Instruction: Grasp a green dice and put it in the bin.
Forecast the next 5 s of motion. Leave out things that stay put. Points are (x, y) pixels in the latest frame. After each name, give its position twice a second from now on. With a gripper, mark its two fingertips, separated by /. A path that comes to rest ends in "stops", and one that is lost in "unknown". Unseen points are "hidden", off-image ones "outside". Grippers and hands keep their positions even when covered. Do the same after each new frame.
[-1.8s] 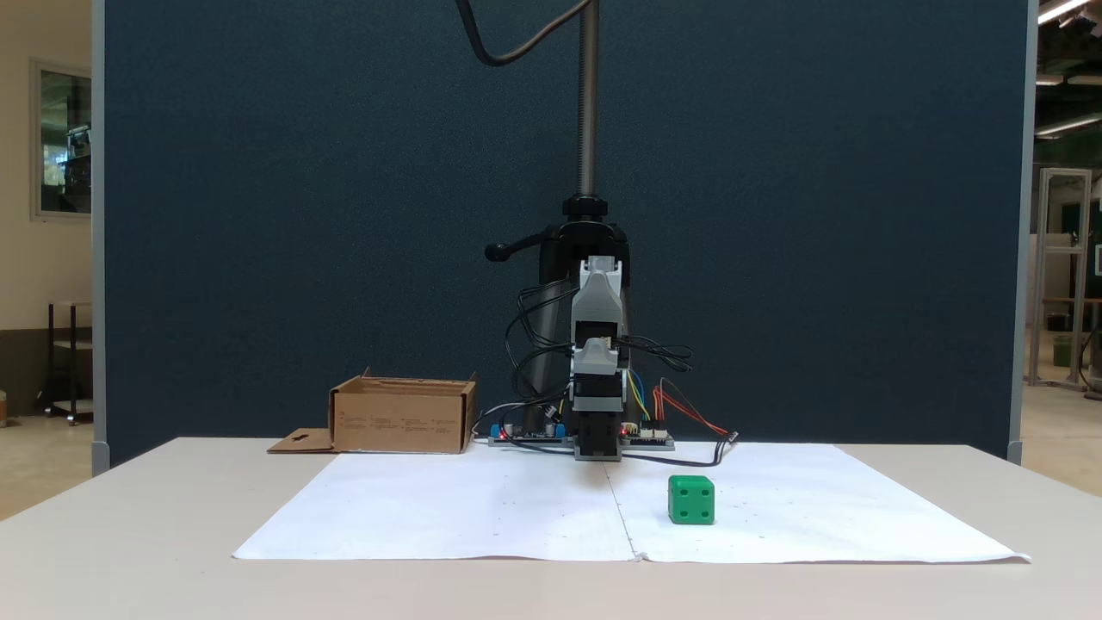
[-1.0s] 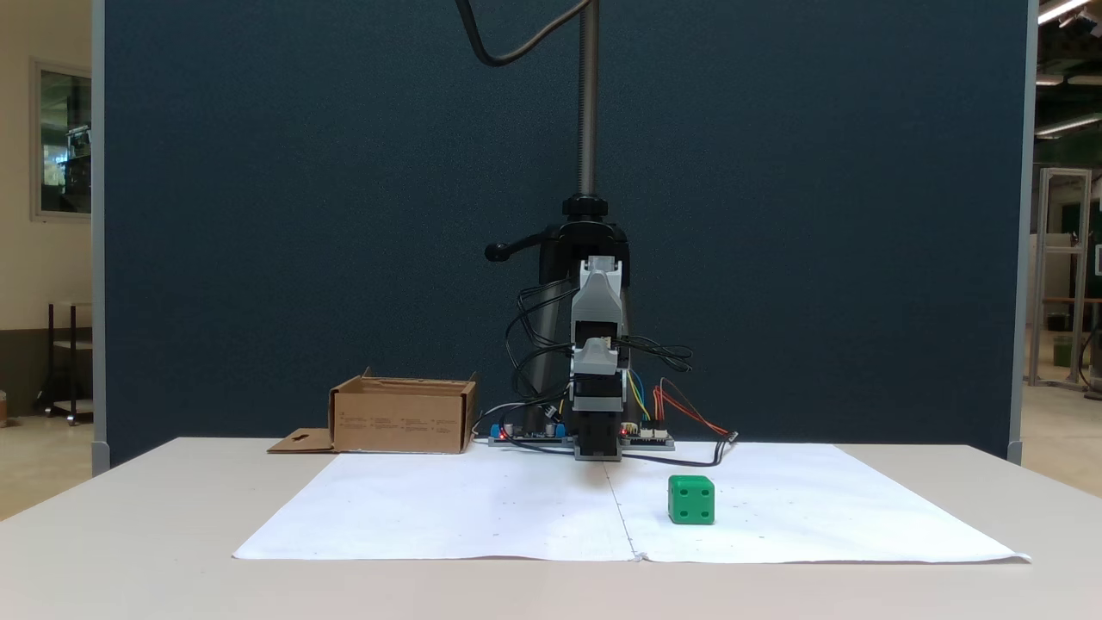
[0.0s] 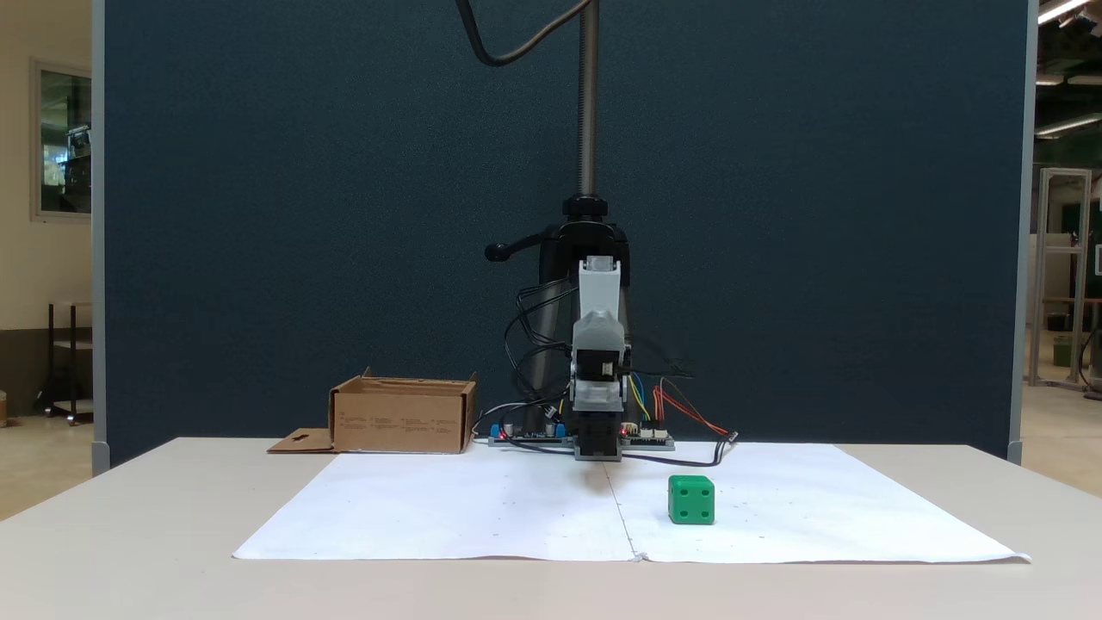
gripper: (603, 311)/(601, 368) (609, 332)/(606, 384) (616, 298)/(612, 339) (614, 319)/(611, 334) (632, 322)/(635, 333) (651, 350)/(651, 354) (660, 366)/(660, 368) (665, 381)/(664, 381) (667, 395)/(666, 391) (678, 427)/(675, 420) (696, 443)/(691, 436)

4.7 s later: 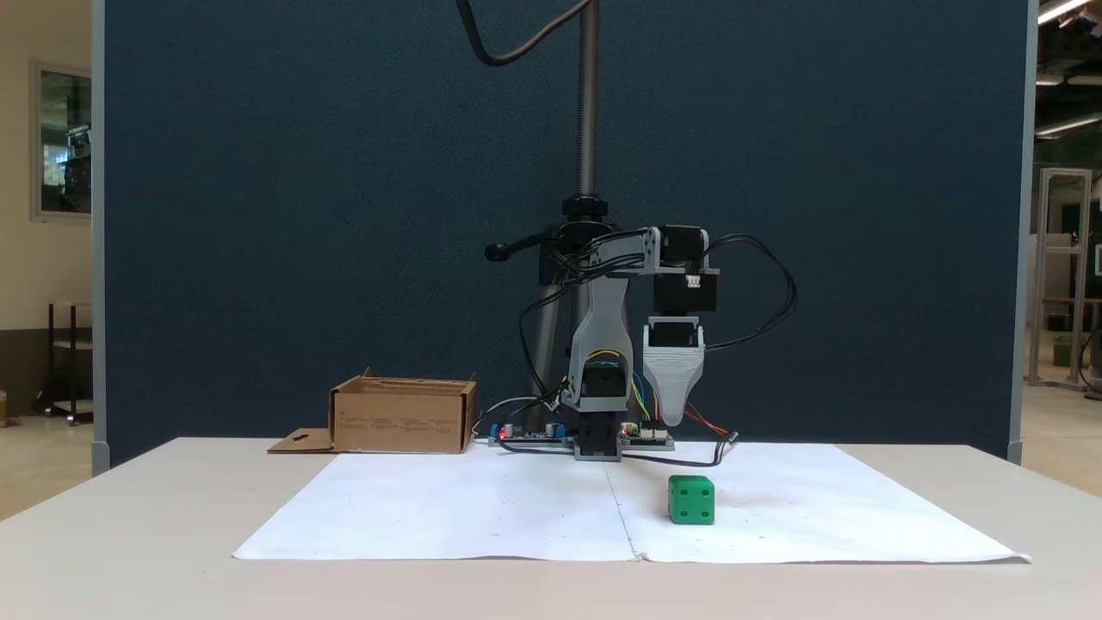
gripper: (678, 433)/(678, 428) (705, 444)/(698, 437) (703, 466)/(698, 456) (696, 487)/(692, 474) (697, 501)/(693, 485) (695, 528)/(692, 509) (696, 537)/(692, 517) (696, 541)/(693, 523) (695, 543)/(692, 525) (686, 543)/(686, 527) (685, 542)/(685, 528)

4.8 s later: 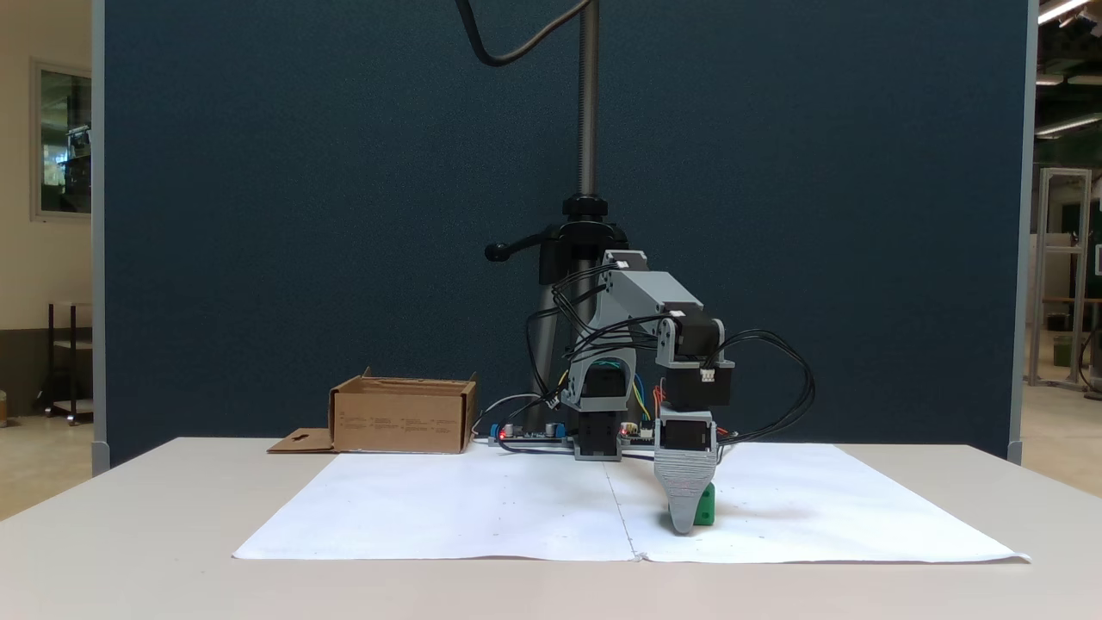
green dice: (691, 501) (691, 503) (682, 484) (589, 376) (492, 312) (410, 313) hidden hidden hidden hidden hidden
gripper: (685, 543)/(685, 527) (686, 540)/(686, 531) (680, 523)/(680, 516) (620, 408)/(625, 409) (437, 317)/(456, 325) (371, 334)/(394, 341) (368, 372)/(390, 376) (356, 387)/(398, 391) (339, 314)/(381, 332) (446, 271)/(476, 303) (581, 375)/(583, 403)

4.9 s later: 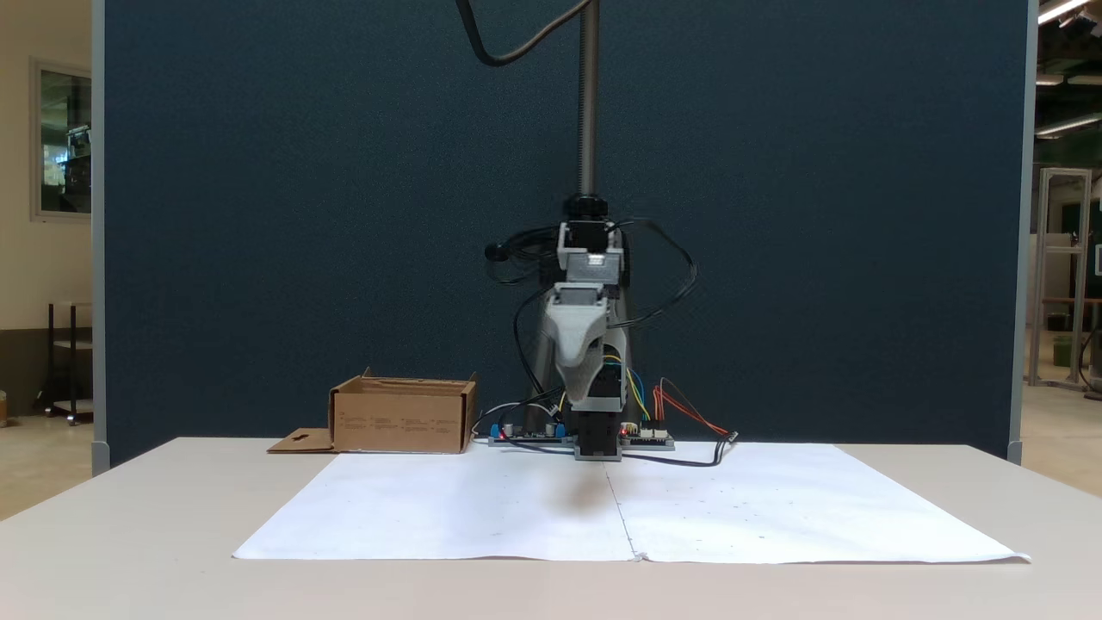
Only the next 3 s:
gripper: (567, 365)/(572, 392) (601, 384)/(599, 421) (620, 368)/(613, 416) (613, 324)/(607, 379) (612, 309)/(607, 363) (611, 268)/(607, 317) (612, 267)/(607, 317)

